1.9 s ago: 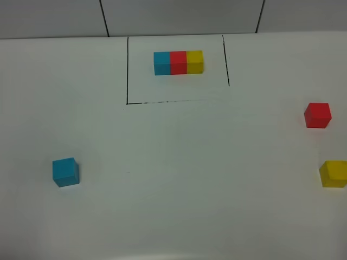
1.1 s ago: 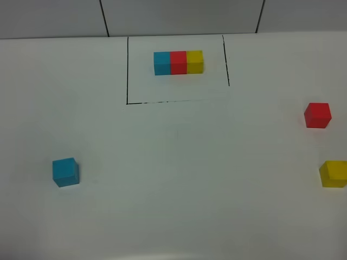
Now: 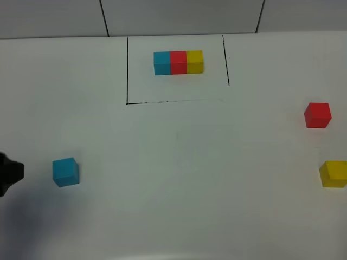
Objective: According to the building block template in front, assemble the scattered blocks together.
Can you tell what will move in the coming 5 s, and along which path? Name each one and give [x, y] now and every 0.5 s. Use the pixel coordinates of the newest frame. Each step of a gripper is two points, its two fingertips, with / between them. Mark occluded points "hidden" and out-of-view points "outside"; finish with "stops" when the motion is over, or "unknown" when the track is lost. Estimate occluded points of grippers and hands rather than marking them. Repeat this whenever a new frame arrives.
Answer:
blue cube: [66, 172] [66, 172] [66, 172] [66, 172] [66, 172] [66, 165] [76, 153] [119, 134] [165, 125] [171, 125] [175, 130]
left gripper: [1, 194]/[22, 174] [18, 167]/[72, 162] [31, 175]/[83, 170] [40, 180]/[87, 175] [46, 180]/[84, 176] [51, 167]/[80, 169] [65, 150]/[86, 158] [115, 129]/[123, 141] [164, 118]/[165, 134] [170, 118]/[171, 135] [174, 123]/[175, 140]

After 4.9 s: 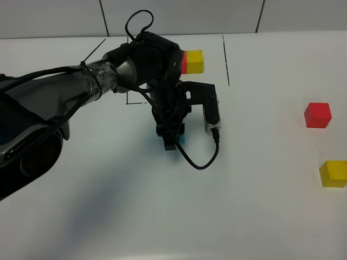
left gripper: [174, 123]/[175, 140] [175, 122]/[176, 139] [175, 114]/[176, 144] [161, 88]/[167, 114] [125, 55]/[140, 68] [59, 64]/[78, 74] [16, 99]/[39, 102] [2, 143]/[14, 138] outside outside outside

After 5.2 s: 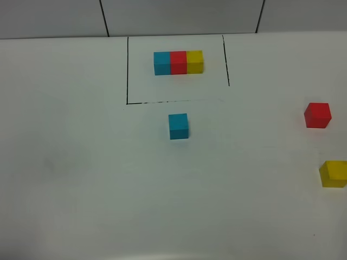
red cube: [318, 115] [318, 115] [318, 115] [318, 115] [318, 115] [318, 115] [318, 115] [318, 115] [318, 115] [307, 118] [265, 123]
right gripper: outside outside outside outside outside [319, 116]/[346, 112] [297, 110]/[341, 106] [303, 117]/[345, 114] [303, 119]/[340, 116] [301, 126]/[317, 118] [265, 134]/[272, 117]

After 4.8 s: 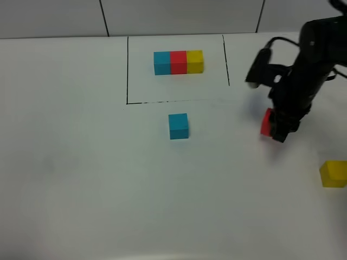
red cube: [273, 123] [248, 123] [224, 123] [199, 122] [198, 124] stops
right gripper: [273, 134]/[280, 118] [250, 133]/[254, 117] [227, 133]/[229, 116] [204, 132]/[203, 116] [202, 134]/[201, 117] [201, 135]/[201, 118] [200, 135]/[201, 118] [200, 135]/[201, 118] [202, 138]/[203, 111] [261, 143]/[276, 117] [311, 167]/[336, 153]

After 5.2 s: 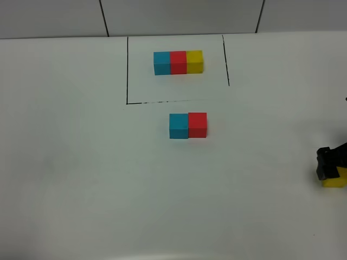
yellow cube: [335, 174] [335, 174] [303, 146] [242, 128] [229, 125] [225, 123] [220, 123] [217, 124] stops
right gripper: [320, 178]/[346, 169] [324, 182]/[346, 173] [298, 154]/[311, 140] [245, 137]/[245, 121] [233, 134]/[232, 118] [228, 133]/[227, 116] [224, 133]/[224, 117] [221, 134]/[220, 118] [219, 135]/[218, 119] [218, 136]/[218, 119] [218, 140]/[220, 117]

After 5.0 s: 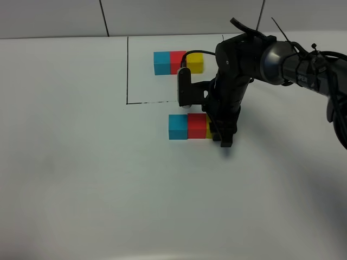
right gripper: [216, 140]/[217, 116] [246, 147]/[256, 124] [276, 155]/[295, 132] [294, 140]/[320, 121] [300, 72]/[331, 61] [325, 44]/[346, 37] outside outside outside outside outside

